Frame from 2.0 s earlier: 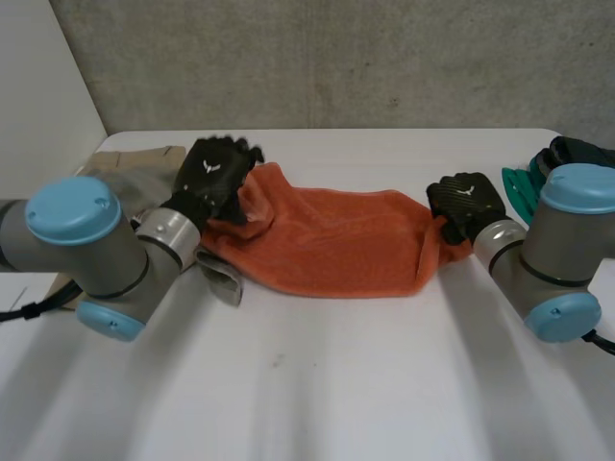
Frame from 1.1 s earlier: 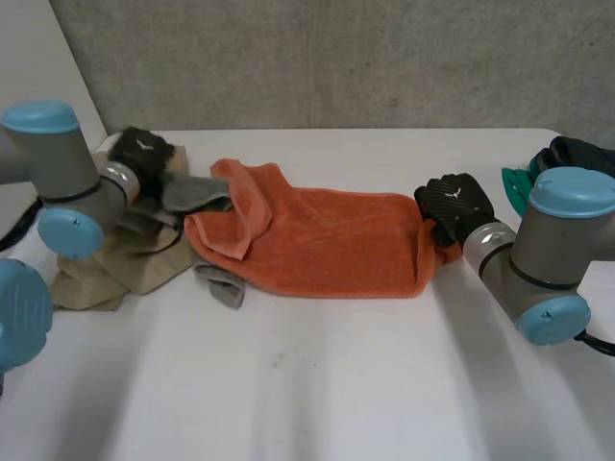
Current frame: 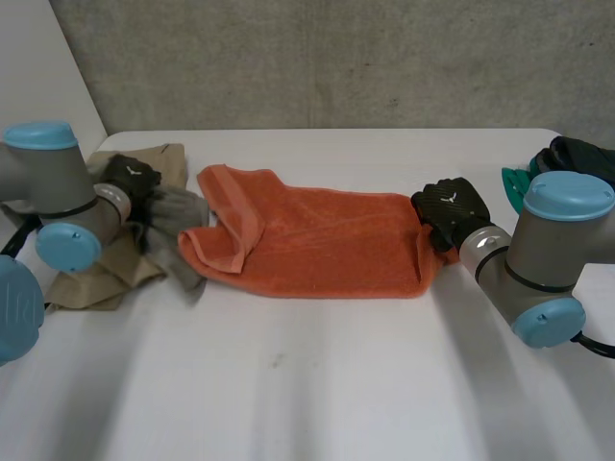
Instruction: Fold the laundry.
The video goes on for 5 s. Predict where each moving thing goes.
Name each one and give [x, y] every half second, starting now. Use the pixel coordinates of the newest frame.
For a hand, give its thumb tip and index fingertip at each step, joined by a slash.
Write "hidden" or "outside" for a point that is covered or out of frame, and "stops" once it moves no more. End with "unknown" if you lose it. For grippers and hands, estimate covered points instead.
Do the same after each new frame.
orange towel: [316, 237] [316, 237] [316, 237] [319, 235] [315, 231] [307, 228] [294, 189] [256, 158] [247, 156] [239, 154] [218, 154]
grey towel: [133, 224] [85, 193] [88, 198] stops
left robot hand: [145, 215]/[158, 194] [82, 147]/[82, 110] [180, 233]/[224, 168] [215, 248]/[246, 221] [191, 216]/[217, 187] [158, 181]/[168, 157] [147, 93]/[150, 61] outside outside outside outside
right robot hand: [436, 247]/[422, 222] [433, 249]/[419, 224] [448, 225]/[433, 202] [466, 219]/[453, 198] [478, 194]/[466, 166] [447, 189]/[438, 125] [477, 221]/[464, 174] [442, 274]/[427, 235] [418, 256]/[407, 220] [395, 238]/[387, 206] [385, 237]/[377, 206]

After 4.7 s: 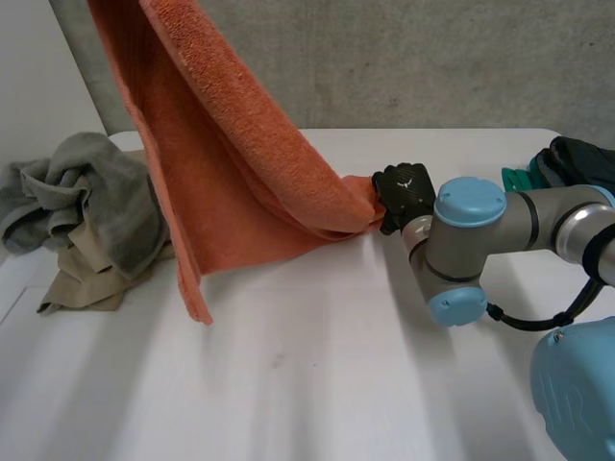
orange towel: [235, 154] [206, 154] [229, 120] [264, 79] [300, 37] [318, 108] [332, 206] [325, 229] [318, 223] [314, 221] [330, 272]
left robot hand: outside outside outside outside outside outside [99, 316]/[115, 293] [104, 208]/[114, 181] [105, 176]/[113, 148] [105, 177]/[112, 150] [97, 275]/[110, 250]
right robot hand: [385, 230]/[379, 200] [385, 241]/[376, 209] outside outside outside outside [606, 315]/[586, 294] [532, 307]/[506, 262] [504, 286]/[481, 246] [498, 264]/[481, 239] [564, 298]/[545, 283]

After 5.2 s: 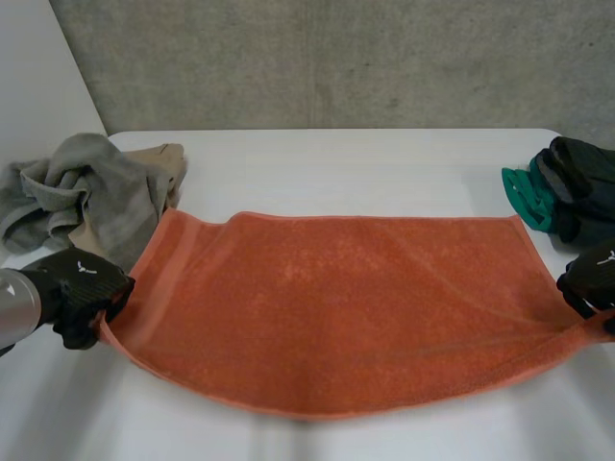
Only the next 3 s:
orange towel: [342, 307] [340, 256] [346, 260] stops
left robot hand: [92, 340]/[109, 317] [133, 218]/[138, 191] [150, 229]/[166, 160] [170, 202]/[185, 141] [195, 210]/[216, 150] [222, 248]/[252, 182] [233, 252]/[262, 185]
right robot hand: [609, 327]/[588, 314] [543, 230]/[528, 211] [524, 225]/[502, 161] [501, 200]/[490, 133] [472, 213]/[457, 146] [433, 242]/[411, 176] [409, 222]/[401, 155]

